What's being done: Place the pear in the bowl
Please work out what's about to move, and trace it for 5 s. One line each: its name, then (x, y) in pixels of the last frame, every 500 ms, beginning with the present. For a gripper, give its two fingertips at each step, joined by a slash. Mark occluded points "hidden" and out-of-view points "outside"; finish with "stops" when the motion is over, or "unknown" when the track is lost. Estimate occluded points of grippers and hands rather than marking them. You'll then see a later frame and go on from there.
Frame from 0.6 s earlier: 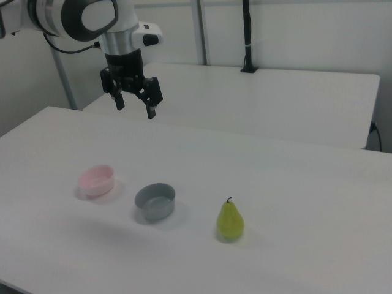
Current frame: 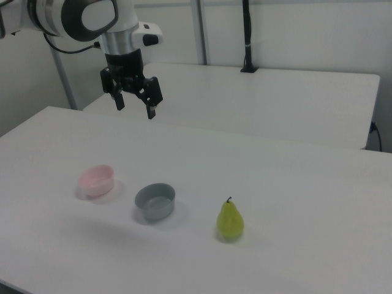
green pear: (230, 221) (230, 221) (230, 221) (230, 221) (230, 221) (231, 221) (231, 221) (231, 218) (228, 206) (213, 189) (171, 162)
gripper: (152, 117)/(123, 110) (154, 118)/(126, 110) (181, 124)/(147, 122) (224, 148)/(191, 147) (234, 183)/(201, 181) (243, 208)/(210, 206) (247, 219)/(215, 216) (244, 225)/(220, 222) (244, 223)/(220, 221) (231, 190)/(207, 189) (198, 147)/(173, 147)

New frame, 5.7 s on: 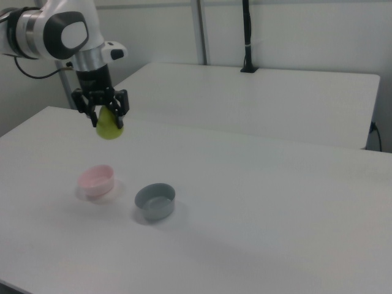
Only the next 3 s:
green pear: (109, 124) (97, 146) (97, 158) (98, 170) (98, 177) stops
gripper: (121, 127)/(99, 126) (106, 149)/(86, 147) (111, 169)/(91, 168) (110, 176)/(92, 175) (112, 172)/(88, 170) (112, 143)/(88, 140) (135, 122)/(112, 117)

